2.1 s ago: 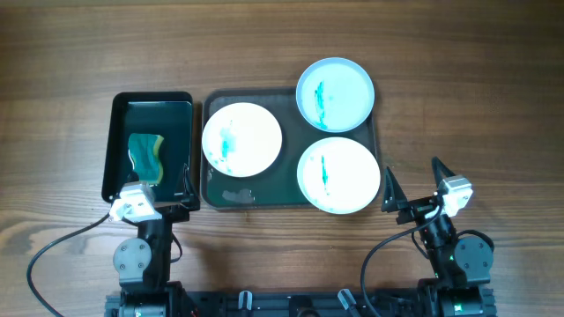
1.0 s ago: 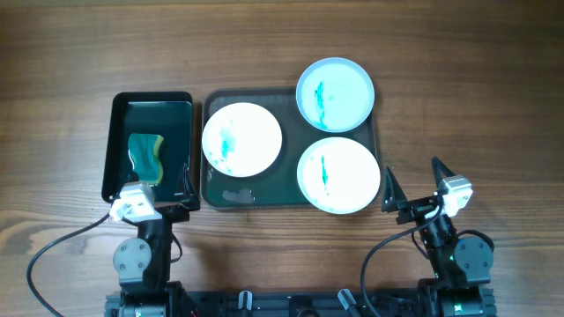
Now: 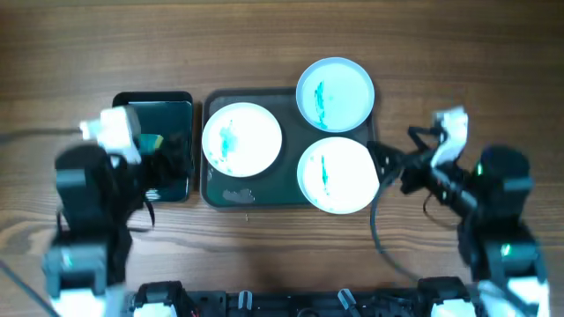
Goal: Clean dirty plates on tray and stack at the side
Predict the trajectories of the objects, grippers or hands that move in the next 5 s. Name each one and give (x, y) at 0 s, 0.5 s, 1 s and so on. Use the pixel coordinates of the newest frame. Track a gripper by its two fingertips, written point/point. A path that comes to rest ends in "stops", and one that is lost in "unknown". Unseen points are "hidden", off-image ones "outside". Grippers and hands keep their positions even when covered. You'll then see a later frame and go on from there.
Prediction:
green and yellow sponge: (145, 158) (145, 158) (145, 158) (145, 158) (145, 159) (145, 161) (145, 161) (145, 152) (145, 137) (208, 119) (231, 135)
white plate: (241, 139) (241, 139) (241, 139) (242, 139) (245, 141) (245, 141) (245, 141) (245, 141) (246, 141) (252, 140) (254, 140)
robot's left gripper: (139, 139)/(187, 133) (158, 124)/(200, 110) (159, 124)/(200, 110) (127, 123)/(173, 109) (117, 148)/(154, 138) (138, 167)/(157, 162) (137, 159)/(155, 155) (141, 163)/(156, 160) (148, 132)/(149, 132) (222, 114)/(222, 114) (241, 135)/(242, 135)
robot's right gripper: (370, 142)/(409, 128) (345, 89)/(372, 93) (279, 119)/(294, 120) (279, 138)/(282, 138) (281, 137)/(282, 137) (281, 137)/(282, 137) (281, 137)/(282, 137) (282, 137)/(282, 137) (282, 137)/(282, 137) (290, 139)/(290, 139) (291, 141)/(291, 141)

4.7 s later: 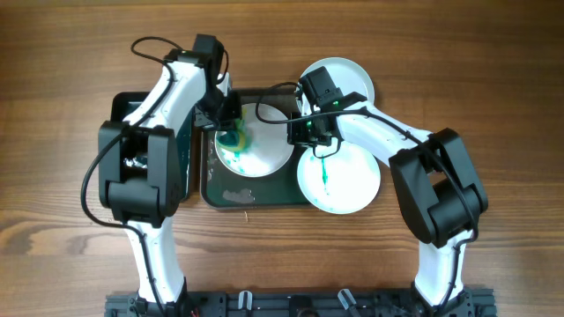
green and yellow sponge: (232, 134) (230, 136) (228, 137) (244, 140) (243, 146) (241, 153) (253, 153) (261, 148) (269, 144) (254, 140) (223, 131)
robot's left gripper: (234, 130)/(234, 130) (258, 149)/(258, 149) (247, 132)/(247, 132) (251, 141)/(251, 141) (232, 132)/(232, 132) (250, 157)/(250, 157) (228, 157)/(229, 157) (262, 130)/(262, 130) (249, 136)/(249, 136) (264, 130)/(264, 130) (223, 127)/(223, 127)

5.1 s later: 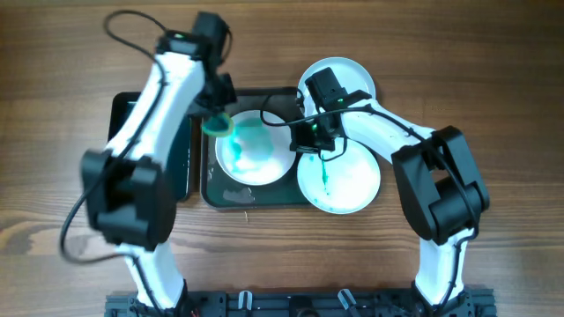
green and yellow sponge: (217, 121) (209, 116) (201, 113) stops
white plate: (256, 147) (267, 125) (278, 94) (282, 88) (292, 94) (376, 106) (426, 121) (423, 134) stops
white plate: (338, 175) (341, 176) (341, 176) (341, 176) (341, 176) (341, 176) (341, 176) (341, 176) (341, 176) (341, 176) (324, 178)
robot's left gripper: (217, 112)/(217, 112) (210, 104)/(210, 104) (200, 102)/(200, 102) stops
robot's right gripper: (292, 149)/(292, 149) (304, 121)/(304, 121) (322, 97)/(322, 97) (317, 79)/(317, 78) (309, 106)/(309, 106) (436, 104)/(437, 104) (464, 148)/(464, 148) (446, 146)/(457, 153) (387, 172)/(399, 175) (379, 178)/(381, 179) (374, 180)/(375, 180)

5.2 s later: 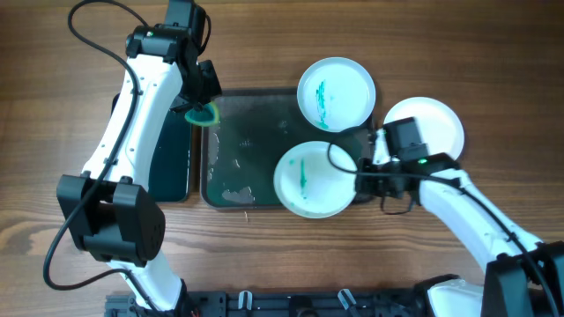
green and yellow sponge: (203, 112) (205, 114) (224, 126) (243, 139) (255, 148) (257, 152) (255, 154) (253, 156) (260, 165) (283, 157) (274, 160)
white plate: (316, 180) (274, 150) (269, 150) (264, 149) (262, 150) (262, 151) (261, 151) (261, 151) (266, 156) (266, 148) (264, 150)
robot's left gripper: (201, 99)/(201, 99) (201, 99)/(201, 99) (204, 100)/(205, 99) (230, 128)/(230, 128) (247, 148)/(247, 148) (254, 135)/(254, 135) (258, 160)/(258, 160) (252, 150)/(252, 150) (255, 163)/(255, 163) (289, 157)/(290, 157) (237, 138)/(237, 138)
robot's right gripper: (355, 182)/(356, 182) (308, 157)/(308, 157) (300, 148)/(309, 151) (300, 150)/(300, 150) (297, 152)/(298, 152) stops

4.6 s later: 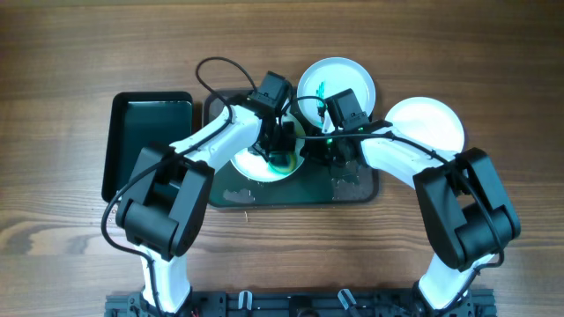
green and yellow sponge: (283, 155) (271, 162) (272, 151) (252, 149) (232, 135) (221, 120) (213, 121) stops
white plate: (266, 145) (264, 151) (265, 148) (262, 151) (262, 152) (276, 147) (308, 132) (302, 86) (309, 77) (299, 113) (383, 126)
robot's left gripper: (283, 148)/(283, 148) (238, 147)/(238, 147) (282, 148)/(283, 148) (234, 142)/(234, 142) (276, 168)/(276, 168) (213, 118)/(213, 118) stops
robot's right gripper: (302, 154)/(302, 154) (298, 157)/(298, 157) (301, 155)/(301, 155) (297, 156)/(298, 156) (299, 158)/(300, 158) (313, 157)/(314, 157) (353, 128)/(353, 128) (335, 87)/(336, 87) (337, 82)/(337, 82) (339, 105)/(340, 105) (473, 133)/(473, 133)

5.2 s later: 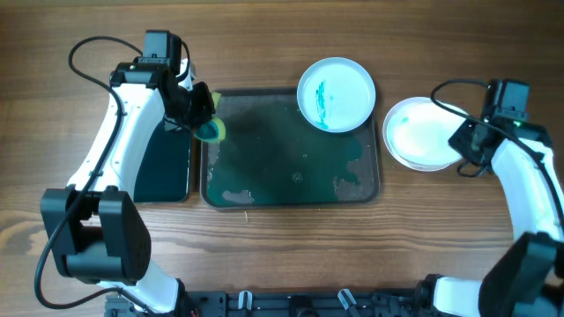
green and yellow sponge: (211, 121) (220, 120) (222, 119) (222, 119) (222, 119) (223, 118) (223, 118) (234, 125) (260, 146) (272, 139) (251, 140)
pale blue-white plate: (337, 94) (337, 94) (337, 94) (336, 95) (329, 101) (286, 136) (274, 151) (274, 141) (275, 139) (275, 135) (271, 140)
robot's left gripper: (208, 118)/(209, 118) (219, 117)/(219, 117) (221, 117)/(221, 116) (221, 116)/(221, 116) (221, 116)/(221, 116) (221, 115)/(221, 115) (221, 114)/(221, 114) (236, 122)/(236, 122) (258, 142)/(258, 142) (274, 127)/(274, 127) (260, 146)/(260, 146)
robot's right gripper: (471, 148)/(471, 148) (444, 120)/(458, 128) (373, 83)/(385, 85) (372, 90)/(377, 90) (372, 94)/(372, 94) (326, 136)/(326, 136) (311, 140)/(317, 141) (309, 146)/(310, 146) (310, 146)/(310, 146) (312, 143)/(312, 143) (307, 146)/(307, 147)

